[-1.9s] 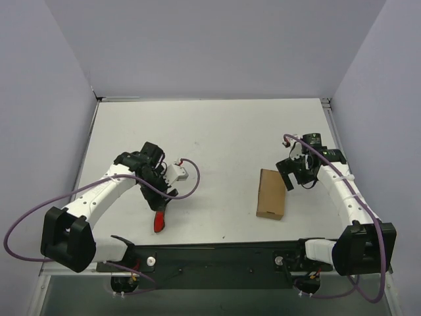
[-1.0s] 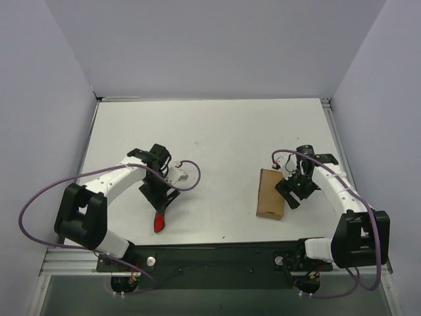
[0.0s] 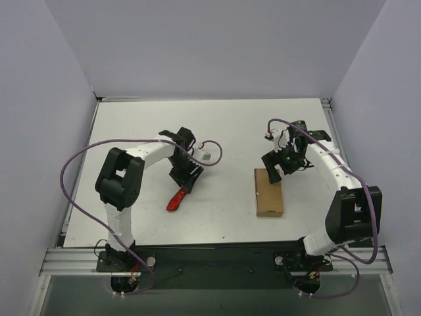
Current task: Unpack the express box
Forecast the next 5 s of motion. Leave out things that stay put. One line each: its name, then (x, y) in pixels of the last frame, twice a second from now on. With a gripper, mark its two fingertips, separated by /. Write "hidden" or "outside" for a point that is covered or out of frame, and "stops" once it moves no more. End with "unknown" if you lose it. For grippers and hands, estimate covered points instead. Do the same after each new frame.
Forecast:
red utility knife: (182, 194) (183, 194) (183, 194) (195, 159) (205, 138) (209, 136) (225, 124) (228, 115) (224, 118) (214, 136) (212, 150)
robot's left gripper: (181, 186)/(189, 193) (175, 188)/(187, 196) (178, 195)/(184, 199) (188, 163)/(194, 168) (201, 136)/(207, 140) (206, 139)/(211, 143) (204, 136)/(214, 145) (220, 129)/(223, 138) (227, 135)/(227, 137) (203, 144)/(203, 148) (197, 158)/(196, 162)
robot's right gripper: (271, 182)/(287, 172) (269, 168)/(287, 160) (264, 141)/(282, 129) (240, 128)/(257, 122) (215, 130)/(229, 127) (207, 127)/(217, 125) (216, 122)/(218, 122) (228, 105)/(230, 105) (226, 109)/(229, 107) (252, 110)/(259, 95) (227, 156)/(226, 138)

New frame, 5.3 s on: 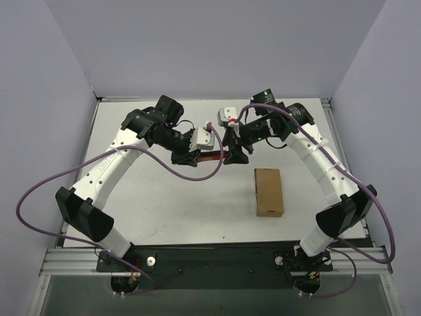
red utility knife: (213, 156) (213, 154) (215, 148) (219, 136) (222, 122) (224, 119) (224, 120) (222, 122) (219, 123) (216, 126) (213, 126)
robot's left gripper: (198, 160)/(197, 165) (198, 159)/(198, 164) (200, 159)/(200, 163) (198, 134)/(202, 144) (204, 118)/(208, 125) (211, 118)/(212, 121) stops
robot's right gripper: (223, 163)/(221, 146) (222, 163)/(220, 147) (217, 158)/(217, 147) (222, 141)/(224, 137) (227, 128)/(228, 126) (228, 126)/(229, 125) (228, 127)/(228, 125) (226, 129)/(226, 127) (224, 134)/(225, 132) (223, 140)/(224, 137) (219, 142)/(220, 140)

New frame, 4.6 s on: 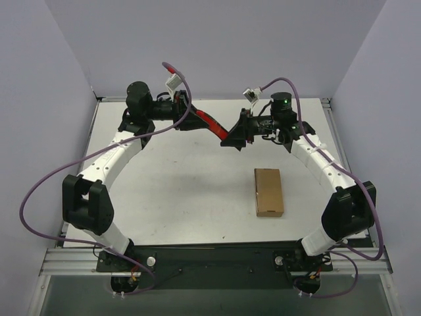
red utility knife: (214, 127) (212, 126) (208, 124) (204, 126) (204, 126) (204, 130) (195, 135) (187, 140) (192, 144) (220, 140) (239, 137)
brown cardboard box: (269, 192) (269, 192) (269, 192) (269, 192) (269, 192) (269, 192) (269, 192) (260, 190) (252, 185) (251, 182) (250, 182)
robot's left gripper: (211, 122)/(210, 124) (208, 121)/(208, 123) (209, 121)/(209, 126) (211, 125)/(210, 131) (211, 125)/(211, 127) (211, 129)/(210, 131) (207, 129)/(211, 132) (189, 143)/(193, 145) (191, 144)/(195, 147) (227, 134)/(229, 138) (243, 131)/(246, 134)
robot's right gripper: (221, 143)/(223, 139) (218, 143)/(218, 141) (214, 142)/(214, 140) (209, 144)/(209, 141) (209, 142)/(209, 140) (233, 132)/(238, 127) (280, 175)/(284, 171) (281, 200)/(283, 196) (250, 191)/(251, 186) (271, 169)/(279, 163) (268, 165)/(274, 164)

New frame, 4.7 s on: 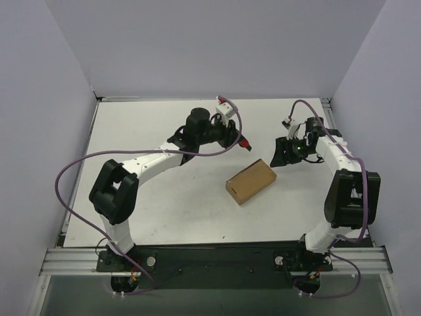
red utility knife: (236, 136) (242, 138) (249, 141) (250, 143) (250, 146) (249, 147) (249, 148) (248, 149) (248, 149) (247, 150) (245, 150)
robot's left gripper: (240, 134)/(244, 137) (251, 137)/(254, 140) (255, 140)/(258, 143) (254, 141)/(257, 145) (255, 144)/(258, 148) (254, 145)/(257, 149) (253, 144)/(257, 148) (252, 146)/(255, 150) (252, 147)/(255, 151) (252, 148)/(255, 152) (248, 148)/(251, 152)
robot's right gripper: (270, 166)/(278, 164) (268, 170)/(273, 169) (267, 173)/(272, 171) (267, 173)/(271, 171) (267, 173)/(271, 171) (267, 173)/(271, 171) (267, 173)/(271, 171) (266, 173)/(270, 171) (266, 172)/(271, 171) (259, 175)/(263, 173) (256, 176)/(258, 175)

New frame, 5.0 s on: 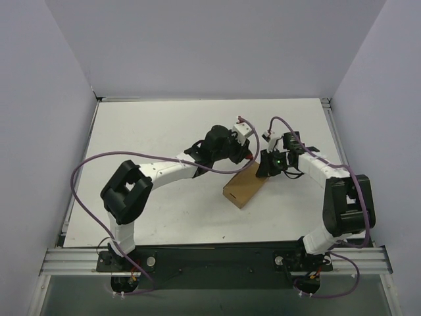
robot's left gripper: (247, 148)/(251, 152) (245, 149)/(249, 153) (244, 148)/(248, 152) (244, 148)/(248, 151) (244, 148)/(248, 152) (245, 149)/(249, 153) (245, 150)/(249, 153) (245, 150)/(249, 154) (241, 153)/(245, 157) (240, 153)/(244, 157) (253, 149)/(256, 153)

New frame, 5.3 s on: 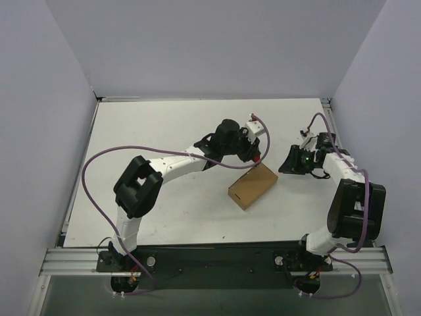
red utility knife: (252, 151) (251, 152) (248, 154) (242, 156) (238, 157) (234, 158) (231, 159) (230, 159) (235, 158) stops
brown cardboard box: (253, 186) (251, 185) (248, 182) (248, 179) (247, 178) (244, 178) (241, 178) (241, 179) (248, 180) (251, 179) (250, 176)
robot's left gripper: (257, 149)/(260, 153) (257, 147)/(260, 151) (252, 151)/(256, 154) (247, 151)/(251, 154) (243, 153)/(247, 156) (237, 155)/(241, 159) (232, 157)/(236, 161) (231, 159)/(234, 162) (242, 156)/(244, 160) (245, 156)/(247, 160) (239, 153)/(241, 157)
robot's right gripper: (278, 170)/(282, 171) (260, 184)/(260, 182) (253, 185)/(253, 183) (253, 183)/(253, 181) (252, 182)/(253, 180) (251, 182)/(252, 180) (250, 181)/(251, 179) (250, 181)/(251, 179) (250, 193)/(251, 191) (243, 185)/(243, 182) (241, 178)/(242, 176)

